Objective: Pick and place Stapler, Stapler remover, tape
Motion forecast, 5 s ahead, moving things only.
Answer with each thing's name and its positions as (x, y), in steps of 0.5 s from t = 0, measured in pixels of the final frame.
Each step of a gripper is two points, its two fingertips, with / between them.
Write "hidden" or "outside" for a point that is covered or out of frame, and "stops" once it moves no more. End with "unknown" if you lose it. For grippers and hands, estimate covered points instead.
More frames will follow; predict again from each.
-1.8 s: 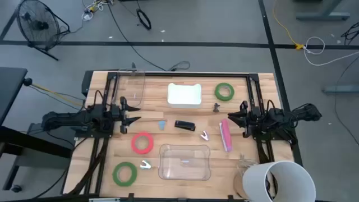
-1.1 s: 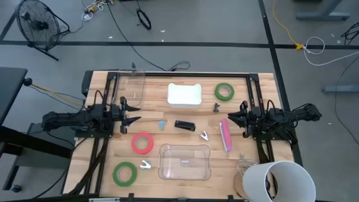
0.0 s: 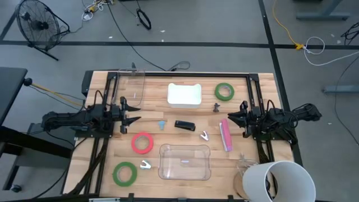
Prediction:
robot's right gripper: (228, 117)/(228, 115) (230, 113)/(230, 111) (232, 107)/(232, 105) (241, 87)/(242, 85) (226, 81)/(228, 79) (217, 91)/(218, 90) (215, 94)/(220, 89) (218, 98)/(224, 92) (220, 102)/(225, 97) (221, 100)/(222, 99) (219, 97)/(220, 96)

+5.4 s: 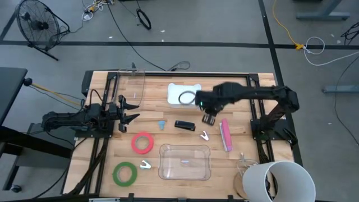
green tape roll: hidden (198, 142) (189, 156) (186, 159) stops
robot's right gripper: (209, 111)/(210, 109) (199, 159)/(199, 157) (188, 171)/(188, 168) (186, 169)/(186, 166) (186, 169)/(187, 158) (200, 147)/(203, 139) (218, 128)/(223, 123) (232, 133)/(237, 129) (225, 137)/(234, 132) (221, 140)/(231, 135) (224, 146)/(233, 141)

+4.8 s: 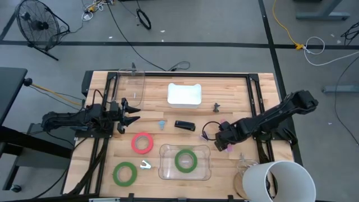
pink stapler: (225, 135) (227, 135) (225, 135) (207, 114) (187, 107) (180, 109) (180, 110) (180, 112) (178, 110) (173, 101) (156, 83)
robot's left gripper: (141, 110)/(140, 117) (141, 110)/(140, 117) (141, 111)/(140, 117) (136, 105)/(135, 112) (144, 103)/(143, 110) (167, 100)/(167, 107) (178, 103)/(176, 110) (177, 107)/(176, 112) (177, 106)/(176, 111) (175, 95)/(175, 99) (154, 73)/(156, 76)
robot's right gripper: (221, 145)/(230, 139) (227, 145)/(234, 141) (227, 144)/(231, 141) (209, 128)/(213, 125) (187, 117)/(189, 113) (184, 119)/(185, 114) (184, 120)/(185, 114) (183, 121)/(184, 116) (183, 121)/(184, 115) (183, 122)/(186, 109) (184, 121)/(187, 110)

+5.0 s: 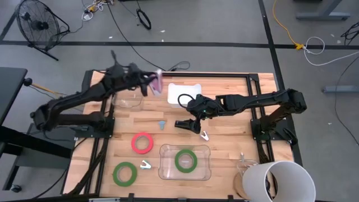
pink stapler: (156, 83) (133, 78) (125, 76) (128, 76) (130, 76) (135, 77) (139, 81) (141, 82) (141, 82) (144, 87) (145, 91)
clear plastic container: (129, 89) (129, 89) (129, 89) (129, 89) (129, 89) (129, 89) (134, 89) (138, 90) stops
robot's left gripper: (154, 73)/(156, 76) (126, 69)/(130, 71) (125, 69)/(129, 70) (125, 68)/(129, 69) (128, 69)/(132, 70) (133, 73)/(137, 74) (138, 83)/(142, 85) (140, 84)/(144, 86) (138, 79)/(143, 81) (137, 74)/(141, 77) (146, 83)/(149, 88)

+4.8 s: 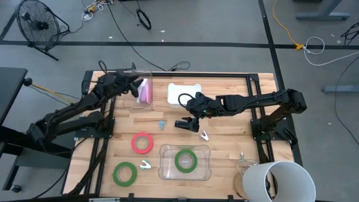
red tape roll: (142, 143) (142, 143) (142, 143) (142, 143) (142, 143) (145, 144) (146, 144) (146, 133) (153, 108) (157, 100) (159, 100)
robot's left gripper: (140, 77)/(144, 80) (151, 104)/(151, 109) (140, 132)/(140, 136) (132, 140)/(134, 143) (132, 139)/(136, 144) (136, 137)/(140, 141) (141, 139)/(143, 141) (140, 123)/(141, 126) (146, 93)/(148, 96) (148, 91)/(151, 94) (152, 92)/(154, 95)
robot's right gripper: (182, 118)/(185, 108) (183, 118)/(186, 107) (183, 118)/(186, 107) (183, 117)/(186, 107) (183, 117)/(186, 107) (183, 118)/(186, 107) (183, 118)/(186, 107) (182, 117)/(185, 107) (172, 112)/(175, 101) (167, 106)/(171, 95) (164, 103)/(165, 98)

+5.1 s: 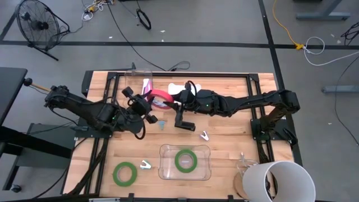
red tape roll: (160, 100) (173, 105) (187, 137) (186, 152) (186, 165) (186, 168) (187, 171) stops
robot's left gripper: (152, 91)/(154, 94) (151, 90)/(156, 97) (146, 90)/(151, 95) (148, 92)/(152, 97) (150, 95)/(154, 101) (150, 95)/(154, 101) (151, 96)/(155, 102) (151, 96)/(155, 102) (151, 102)/(154, 108) (151, 105)/(153, 111) (151, 105)/(153, 111)
robot's right gripper: (164, 102)/(165, 99) (174, 109)/(175, 106) (189, 137)/(190, 133) (189, 163)/(189, 159) (190, 165)/(190, 162) (189, 168)/(189, 165) (189, 169)/(189, 165) (186, 162)/(187, 154) (193, 153)/(193, 147) (201, 131)/(203, 125) (198, 123)/(202, 117)

